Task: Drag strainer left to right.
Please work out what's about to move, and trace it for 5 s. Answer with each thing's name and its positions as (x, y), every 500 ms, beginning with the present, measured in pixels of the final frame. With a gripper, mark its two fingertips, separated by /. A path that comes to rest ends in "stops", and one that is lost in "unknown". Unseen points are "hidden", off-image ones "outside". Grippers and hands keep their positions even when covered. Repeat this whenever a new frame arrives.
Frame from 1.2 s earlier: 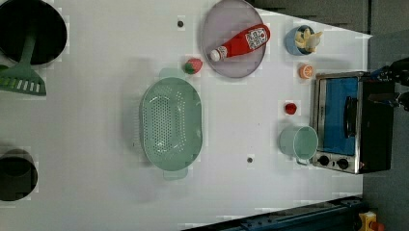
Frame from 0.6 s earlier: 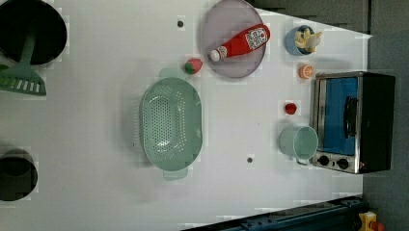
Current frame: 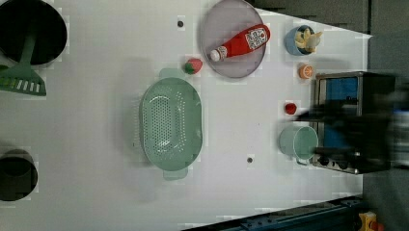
green strainer: (170, 124) (170, 124) (170, 124) (176, 127) (182, 128) (192, 123) (214, 120) (242, 122) (258, 120) (268, 120) (271, 121)
black robot gripper: (292, 119)/(307, 151) (196, 132)/(211, 165) (177, 105)/(183, 140) (178, 116)/(183, 146) (182, 121)/(186, 148) (197, 113)/(200, 142) (222, 107)/(223, 136) (248, 110)/(248, 137) (265, 106)/(265, 132) (273, 108)/(273, 133) (286, 105)/(290, 131)

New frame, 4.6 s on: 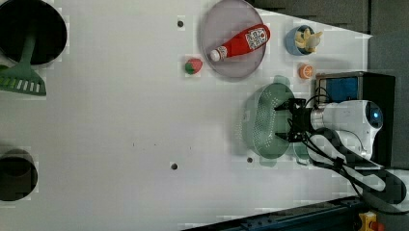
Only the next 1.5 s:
black robot gripper: (274, 108)/(275, 133) (290, 103)/(297, 130) (323, 100)/(334, 128) (383, 103)/(398, 133)

